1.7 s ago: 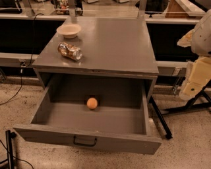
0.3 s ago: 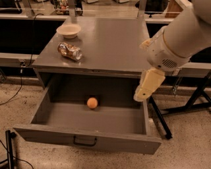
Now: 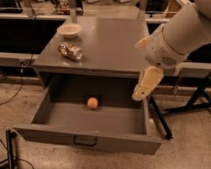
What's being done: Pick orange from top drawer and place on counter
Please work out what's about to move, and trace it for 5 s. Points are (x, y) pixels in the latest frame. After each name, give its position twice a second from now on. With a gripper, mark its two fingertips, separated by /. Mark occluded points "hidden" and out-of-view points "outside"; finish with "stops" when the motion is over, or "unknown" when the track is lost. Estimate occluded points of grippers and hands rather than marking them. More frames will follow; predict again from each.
robot gripper: (135, 98)/(136, 46) (111, 112)/(115, 62) (95, 123)/(102, 77) (92, 125)/(100, 85) (91, 125)/(99, 88) (92, 122)/(101, 86) (93, 117)/(103, 83) (92, 114)/(103, 83) (90, 114)/(103, 84) (90, 112)/(104, 83) (90, 111)/(103, 83)

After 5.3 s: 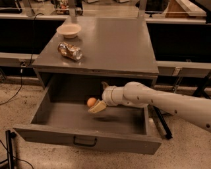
orange: (92, 103) (93, 102) (94, 98) (95, 98) (95, 96) (99, 96) (108, 94) (122, 76) (123, 57) (117, 48) (114, 50)
robot gripper: (89, 112)/(102, 83) (89, 108)/(99, 86) (90, 103)/(95, 91) (91, 103)/(96, 91) (92, 101)/(96, 88) (96, 103)/(98, 88) (105, 102)/(107, 84) (119, 83)/(121, 66) (119, 63)/(122, 49) (113, 53)/(117, 41) (111, 54)/(115, 42)

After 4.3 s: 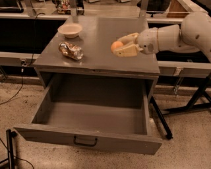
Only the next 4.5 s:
orange: (118, 48) (115, 49) (113, 51) (112, 53) (112, 54) (113, 56) (112, 57) (111, 57) (110, 59) (109, 60)
robot gripper: (114, 52)/(118, 40) (112, 54)/(115, 42) (109, 55)/(113, 44) (108, 57)/(112, 46) (109, 58)/(112, 48) (109, 60)/(113, 49) (109, 60)/(113, 50) (108, 61)/(112, 50) (108, 64)/(114, 48) (109, 67)/(119, 44)

